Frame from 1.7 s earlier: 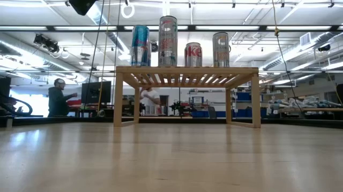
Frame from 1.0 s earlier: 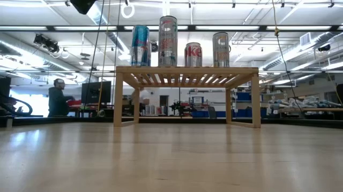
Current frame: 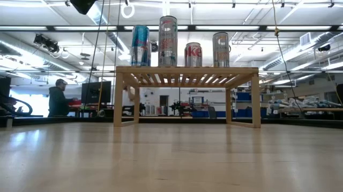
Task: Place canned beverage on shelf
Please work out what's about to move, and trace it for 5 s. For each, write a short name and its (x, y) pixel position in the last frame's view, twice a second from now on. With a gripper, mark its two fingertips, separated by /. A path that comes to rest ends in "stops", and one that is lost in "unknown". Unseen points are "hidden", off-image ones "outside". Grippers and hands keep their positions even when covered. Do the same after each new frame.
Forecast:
silver Diet Coke can: hidden hidden (339, 84) (314, 60) (280, 39) (240, 34) (206, 31) (201, 38) (196, 45) stops
robot's left gripper: outside outside outside outside outside outside (103, 3)/outside (102, 6)/outside (101, 7)/outside stops
robot's right gripper: outside outside outside outside/(339, 46) outside/(271, 20) (227, 0)/(231, 20) (211, 9)/(217, 24) (205, 14)/(210, 28) (200, 29)/(204, 41) (201, 23)/(205, 35) (202, 30)/(206, 41)

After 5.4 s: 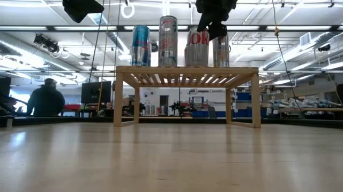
robot's left gripper: (100, 9)/outside (99, 10)/outside (99, 11)/outside (100, 9)/outside (108, 1)/outside outside outside outside outside (105, 4)/outside (101, 14)/outside
robot's right gripper: (201, 30)/(205, 42) (201, 30)/(206, 43) (199, 9)/(202, 24) outside outside outside outside outside outside outside outside

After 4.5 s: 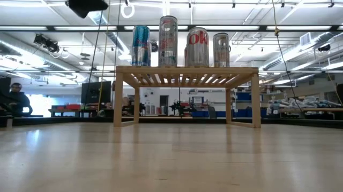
robot's left gripper: (105, 4)/outside (101, 14)/outside (105, 8)/outside outside outside (38, 26)/outside outside outside outside outside outside

